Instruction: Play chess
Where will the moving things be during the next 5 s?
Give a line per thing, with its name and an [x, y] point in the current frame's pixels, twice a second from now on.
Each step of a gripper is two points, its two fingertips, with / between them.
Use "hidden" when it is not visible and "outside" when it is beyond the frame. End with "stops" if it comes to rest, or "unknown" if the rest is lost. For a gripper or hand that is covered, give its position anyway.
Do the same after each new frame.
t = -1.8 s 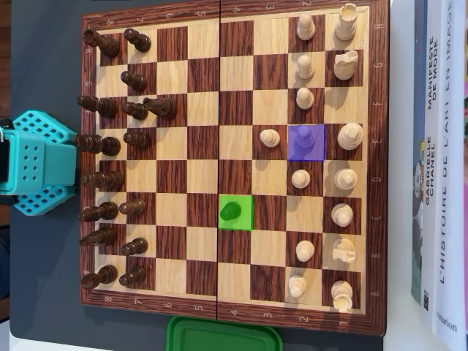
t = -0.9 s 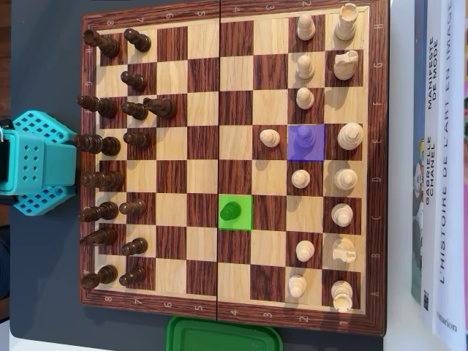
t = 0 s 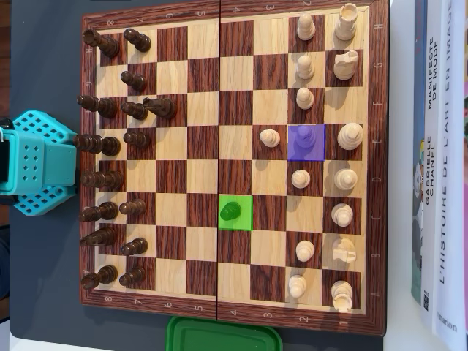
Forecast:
gripper: outside outside outside outside [129, 167]/[127, 187] [136, 173]/[136, 189] [175, 197]/[175, 211] [201, 200]/[201, 214] [206, 201]/[206, 218] [208, 196]/[208, 218] [220, 197]/[220, 218]

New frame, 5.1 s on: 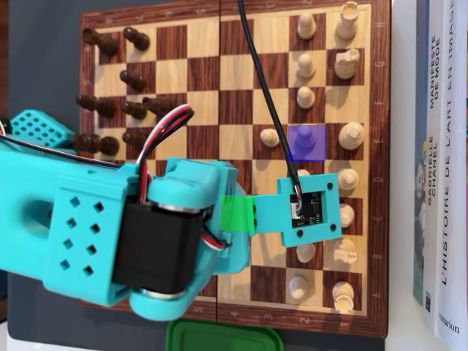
black pawn: hidden hidden hidden hidden hidden [179, 237] [161, 293] [187, 329] hidden hidden [217, 350]
gripper: [221, 197]/[221, 218] [222, 196]/[222, 217] [221, 196]/[221, 216] [221, 196]/[221, 207] [221, 196]/[221, 201] [183, 218]/[182, 224] [150, 291]/[149, 296] [192, 331]/[190, 337] [201, 337]/[198, 349] [191, 320]/[190, 334] [166, 200]/[166, 215]

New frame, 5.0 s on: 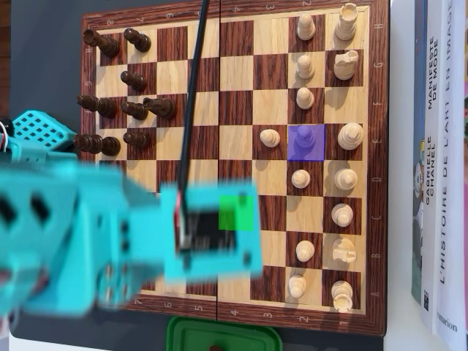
gripper: [165, 209]/[165, 224] [202, 95]/[205, 110] [257, 91]/[260, 104] [285, 105]/[288, 119] [292, 120]/[294, 134] [295, 122]/[297, 135] [299, 121]/[301, 135] [300, 119]/[302, 132] [299, 111]/[301, 125] [299, 112]/[301, 126] [295, 116]/[297, 130]

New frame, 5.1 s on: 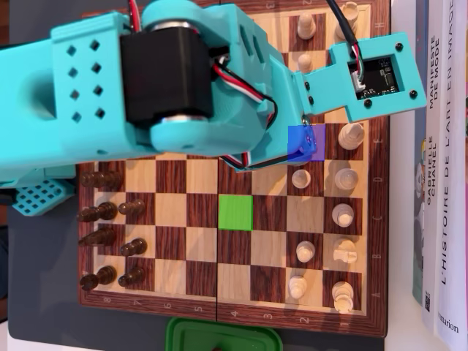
white bishop: hidden hidden hidden hidden hidden [293, 129] [278, 143] [262, 162] hidden hidden hidden
gripper: [296, 116]/[298, 130] [293, 121]/[295, 135] [297, 120]/[299, 134] [300, 120]/[303, 133] [300, 120]/[302, 127] [293, 116]/[294, 124] [271, 117]/[272, 125] [236, 168]/[236, 176] [215, 201]/[215, 209] [223, 206]/[223, 213] [223, 204]/[223, 212]

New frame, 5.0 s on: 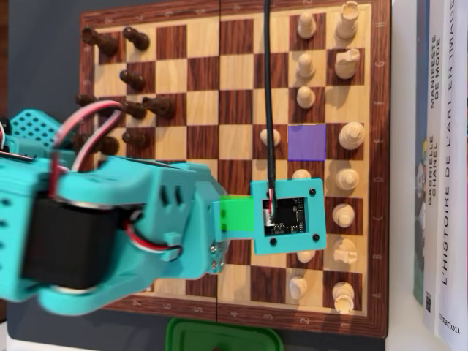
gripper: [223, 204]/[223, 212] [223, 204]/[223, 211] [224, 203]/[224, 212] [224, 203]/[224, 213] [218, 201]/[218, 217] [219, 201]/[219, 220] [196, 208]/[195, 232] [29, 206]/[20, 245] outside outside outside

